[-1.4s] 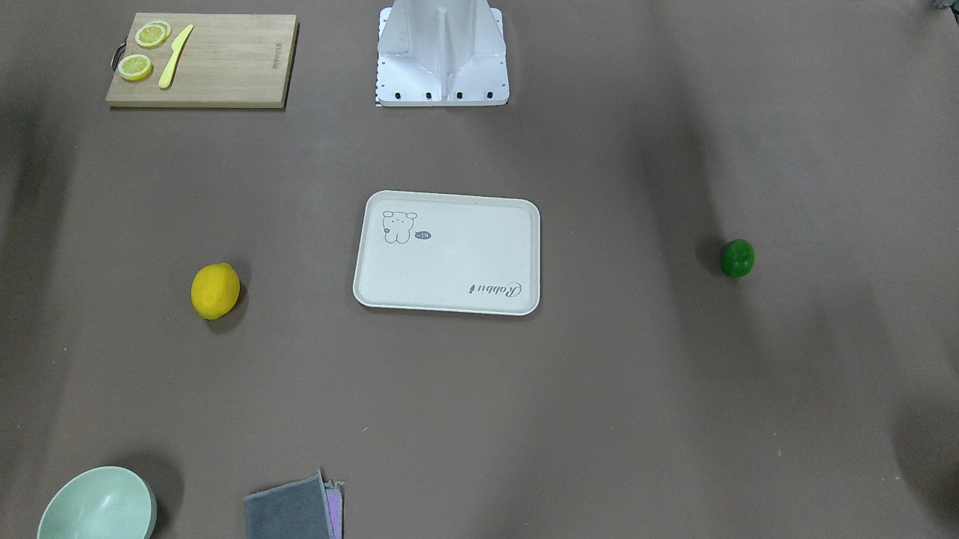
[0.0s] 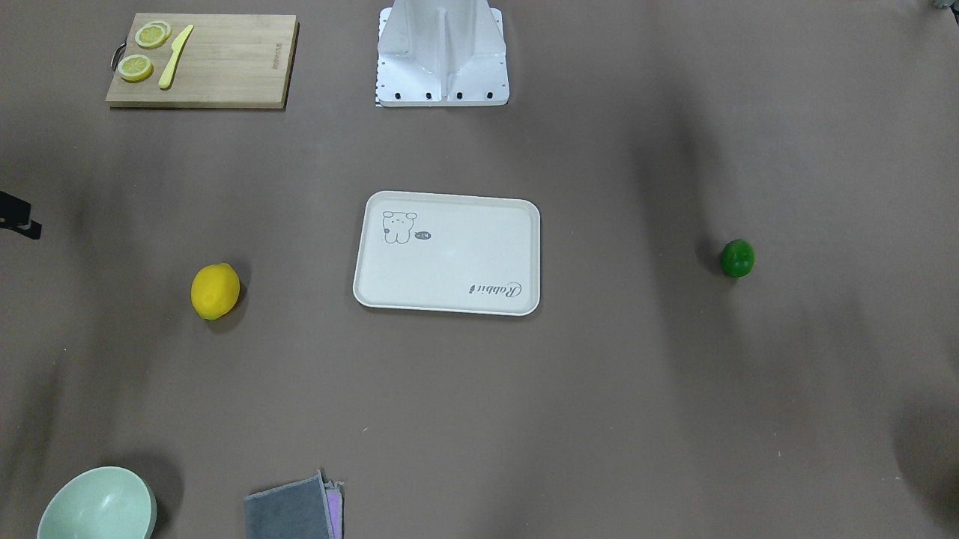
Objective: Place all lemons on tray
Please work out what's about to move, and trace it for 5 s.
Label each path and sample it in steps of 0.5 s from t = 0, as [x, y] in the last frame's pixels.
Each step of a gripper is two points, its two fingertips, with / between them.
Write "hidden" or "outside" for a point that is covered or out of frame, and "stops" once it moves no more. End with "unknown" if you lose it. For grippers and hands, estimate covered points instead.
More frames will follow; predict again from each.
yellow lemon: [216, 290] [216, 290] [216, 290] [216, 290] [216, 290] [224, 290] [248, 287] [288, 276] [348, 254] [379, 243] [382, 245]
robot's left gripper: outside [944, 220]/[894, 228] [843, 243]/[794, 248] [766, 248]/[721, 249] [745, 251]/[698, 250] [739, 251]/[690, 245] [756, 239]/[706, 229] [763, 243]/[714, 232] [757, 251]/[708, 241] [753, 255]/[709, 246] [752, 252]/[725, 248]
robot's right gripper: [38, 234]/outside [136, 248]/[74, 254] [201, 276]/[141, 283] [230, 285]/[172, 295] [232, 292]/[176, 301] [240, 291]/[186, 301] [255, 291]/[214, 300] [322, 270]/[282, 287] [389, 235]/[357, 259] [397, 230]/[368, 254] [397, 237]/[363, 265]

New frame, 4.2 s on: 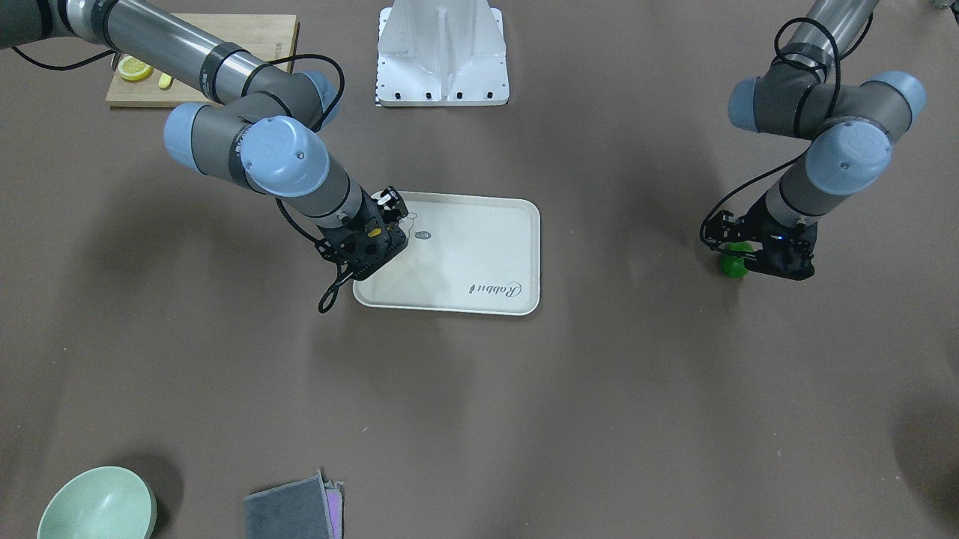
green lime: [736, 259] [728, 256] [720, 253] [712, 250] [625, 247] [537, 245] [512, 244] [504, 245] [496, 246] stops
robot's left gripper: [755, 254]/[707, 244] [744, 254]/[717, 249] [757, 248]/[730, 243] [717, 241]/[689, 237] [616, 223]/[589, 222] [540, 234]/[513, 233] [511, 234]/[484, 232] [523, 232]/[477, 228] [604, 239]/[555, 238] [790, 229]/[737, 236] outside/[909, 191]
robot's right gripper: [395, 230]/[365, 254] [397, 233]/[368, 257] [393, 244]/[349, 278] [315, 271]/[264, 302] [206, 269]/[150, 298] [64, 273]/outside outside outside outside outside outside

